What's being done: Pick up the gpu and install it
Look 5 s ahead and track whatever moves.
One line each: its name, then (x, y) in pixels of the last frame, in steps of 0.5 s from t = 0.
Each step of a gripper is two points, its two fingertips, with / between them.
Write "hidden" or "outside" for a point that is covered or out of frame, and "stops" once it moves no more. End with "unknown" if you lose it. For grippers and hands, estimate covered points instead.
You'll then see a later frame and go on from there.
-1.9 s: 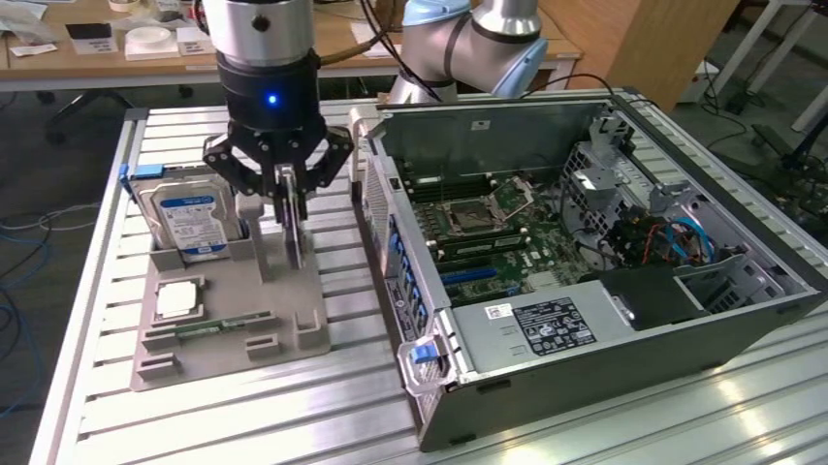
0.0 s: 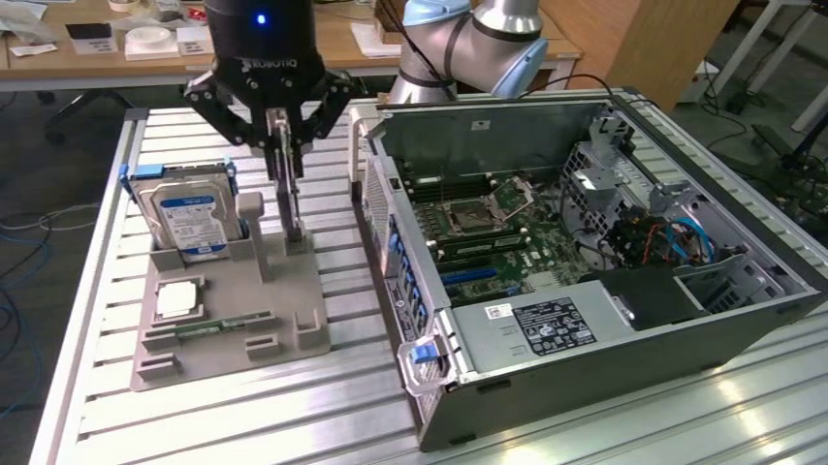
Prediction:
graphics card: (285, 169) (281, 147) (281, 144) (287, 143) (296, 142) (311, 141) (326, 140) (337, 139) (349, 138) (360, 137) (372, 135)
gripper: (296, 176)/(276, 178) (294, 160)/(273, 162) (294, 156)/(273, 157) (296, 156)/(275, 157) (306, 155)/(286, 156) (320, 153)/(300, 155) (332, 152)/(313, 154) (343, 151)/(323, 153) (353, 150)/(334, 152) (364, 150)/(345, 151) (374, 149)/(356, 150)

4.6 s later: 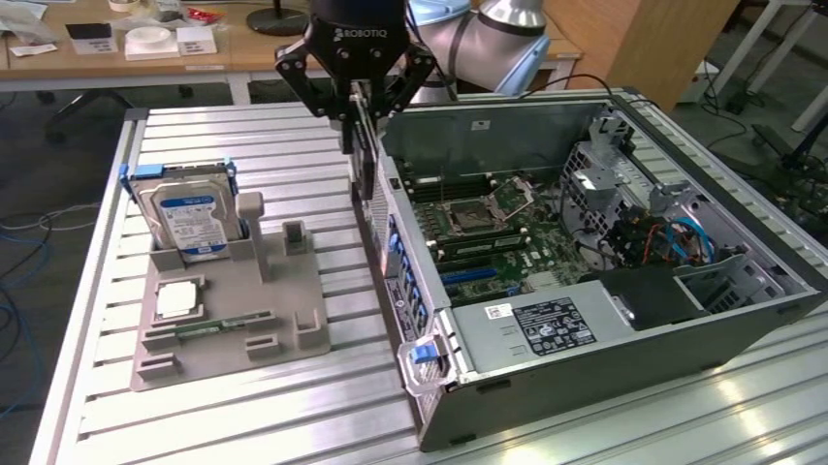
graphics card: (362, 137) (375, 135) (388, 134) (405, 133) (419, 132) (433, 131) (447, 130) (460, 129) (469, 129) (477, 128) (485, 128)
gripper: (366, 149)/(347, 151) (377, 148)/(358, 150) (389, 147)/(370, 149) (402, 146)/(384, 148) (417, 145)/(399, 147) (431, 144)/(414, 146) (445, 143)/(428, 145) (456, 142)/(440, 144) (465, 142)/(449, 143) (472, 141)/(456, 142) (479, 141)/(462, 142)

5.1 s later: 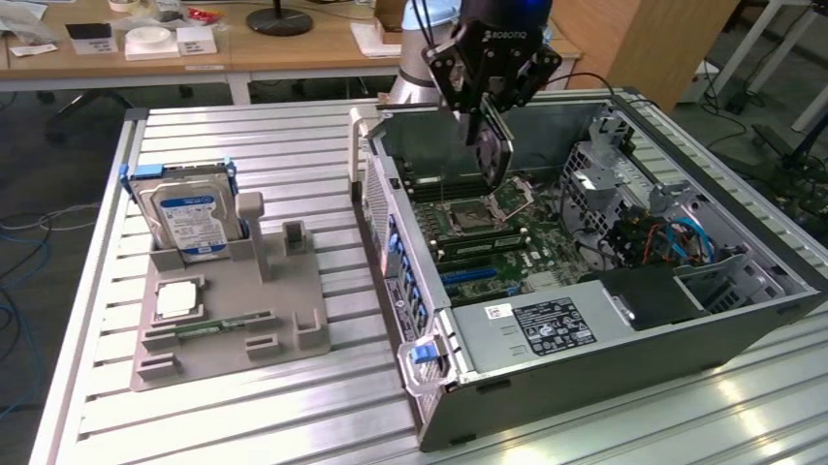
graphics card: (486, 128) (495, 127) (504, 127) (512, 127) (518, 126) (524, 125) (530, 125) (536, 124) stops
gripper: (480, 141)/(464, 142) (490, 140)/(474, 141) (499, 140)/(484, 141) (506, 139)/(491, 141) (514, 139)/(498, 140) (528, 138)/(513, 139) (536, 137)/(522, 139) stops

